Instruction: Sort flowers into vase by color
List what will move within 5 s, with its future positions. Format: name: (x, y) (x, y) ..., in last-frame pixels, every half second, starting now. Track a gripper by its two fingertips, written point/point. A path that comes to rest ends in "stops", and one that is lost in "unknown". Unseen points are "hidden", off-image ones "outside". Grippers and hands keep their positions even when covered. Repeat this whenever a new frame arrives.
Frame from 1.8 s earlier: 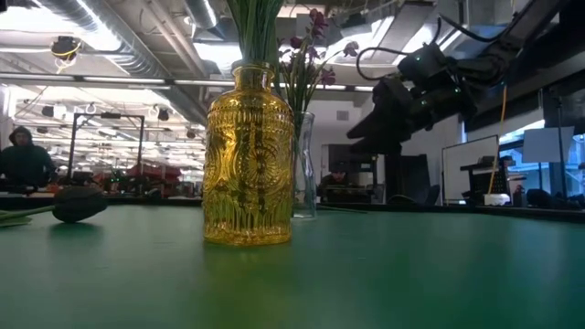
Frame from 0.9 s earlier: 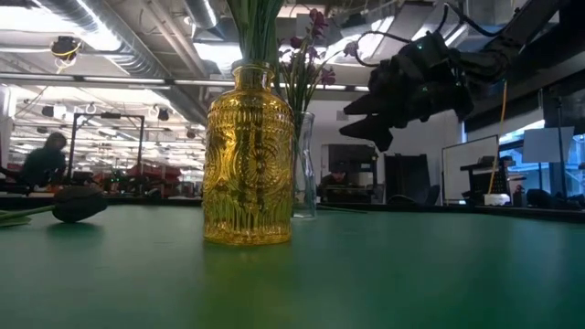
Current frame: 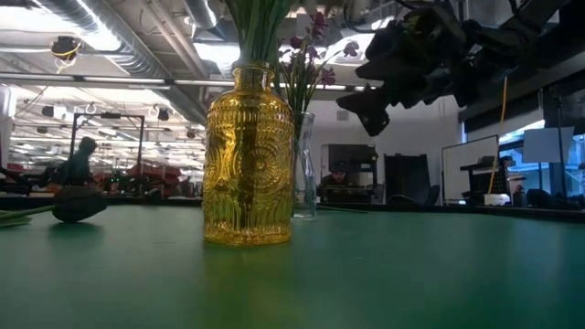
robot's right gripper: (355, 73)/(339, 102) (360, 69)/(342, 100) (360, 69)/(341, 100) (360, 69)/(342, 100) (375, 68)/(349, 97) stops

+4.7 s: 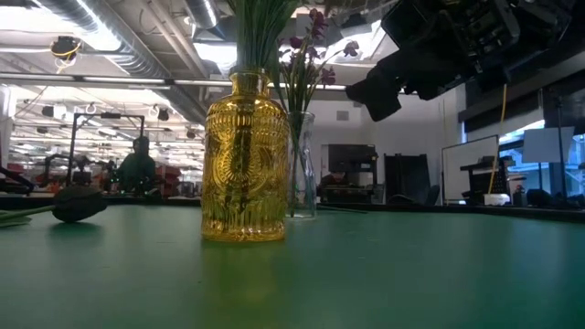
yellow embossed glass vase: (245, 161) (245, 161) (245, 161) (245, 161) (245, 161) (245, 161) (241, 160) (237, 159) (229, 159) (219, 159) (218, 159)
robot's right gripper: (377, 67)/(349, 94) (377, 67)/(349, 94) (374, 69)/(347, 95) (369, 63)/(341, 89) (360, 80)/(334, 104) (358, 72)/(331, 97) stops

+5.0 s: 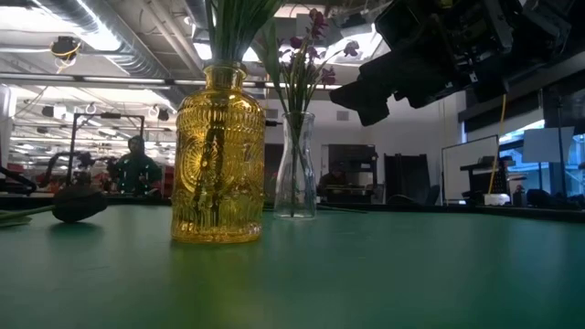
dark tulip with green stem: (57, 208) (57, 208) (57, 208) (57, 208) (57, 208) (57, 208) (55, 208) (53, 208) (59, 182) (79, 104) (76, 41)
robot's left gripper: outside outside outside outside outside outside outside outside outside (18, 114)/(18, 114) (100, 23)/(100, 23)
robot's right gripper: (359, 73)/(332, 98) (359, 74)/(332, 99) (359, 74)/(332, 99) (359, 74)/(332, 99) (358, 74)/(332, 100) (358, 74)/(332, 100) (357, 75)/(332, 100) (355, 76)/(331, 101) (355, 77)/(331, 102) (353, 80)/(330, 104) (373, 25)/(349, 51)

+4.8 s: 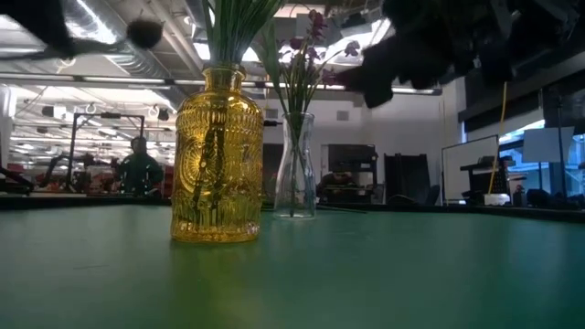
dark tulip with green stem: (93, 45) (50, 35) hidden hidden hidden hidden hidden hidden hidden hidden hidden
robot's left gripper: (67, 62)/(67, 62) outside outside outside outside outside outside outside outside outside outside
robot's right gripper: (360, 56)/(336, 81) outside/(367, 20) outside outside outside outside outside outside outside outside outside

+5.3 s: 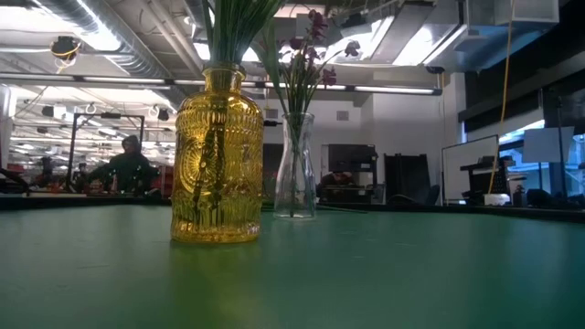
dark tulip with green stem: hidden hidden (356, 32) (325, 41) (303, 68) (297, 81) (294, 91) (291, 101) stops
robot's left gripper: outside outside (159, 54)/(165, 41) (163, 71)/(168, 56) (163, 73)/(168, 58) (163, 73)/(168, 58) (163, 74)/(167, 58) (163, 73)/(168, 59) (162, 70)/(168, 56) (164, 66)/(170, 51) (165, 63)/(171, 46)
robot's right gripper: outside outside outside outside (301, 29)/(301, 29) (293, 73)/(292, 75) (315, 54)/(303, 73) (367, 25)/(348, 49) (372, 135)/(373, 136) (331, 167)/(335, 169) (315, 201)/(319, 202)

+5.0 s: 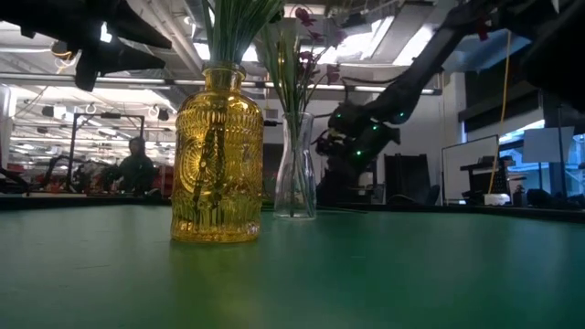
red flower with green stem: (300, 204) (300, 204) (307, 198) (315, 166) (317, 107) (315, 35) (332, 25) (349, 15) (348, 21) (330, 36) (310, 48)
robot's left gripper: (165, 63)/(171, 46) (167, 60)/(172, 42) (167, 59)/(172, 40) (168, 58)/(172, 39) (168, 58)/(172, 39) (168, 58)/(172, 39) (170, 49)/(173, 30) (174, 23)/(175, 1) (175, 17)/outside stops
robot's right gripper: (315, 201)/(319, 202) (323, 208)/(326, 208) (348, 206)/(348, 206) (355, 169)/(355, 170) (354, 122)/(354, 122) (345, 53)/(345, 53) (362, 32)/(362, 32) outside outside (326, 37)/(326, 37) (310, 54)/(310, 54)

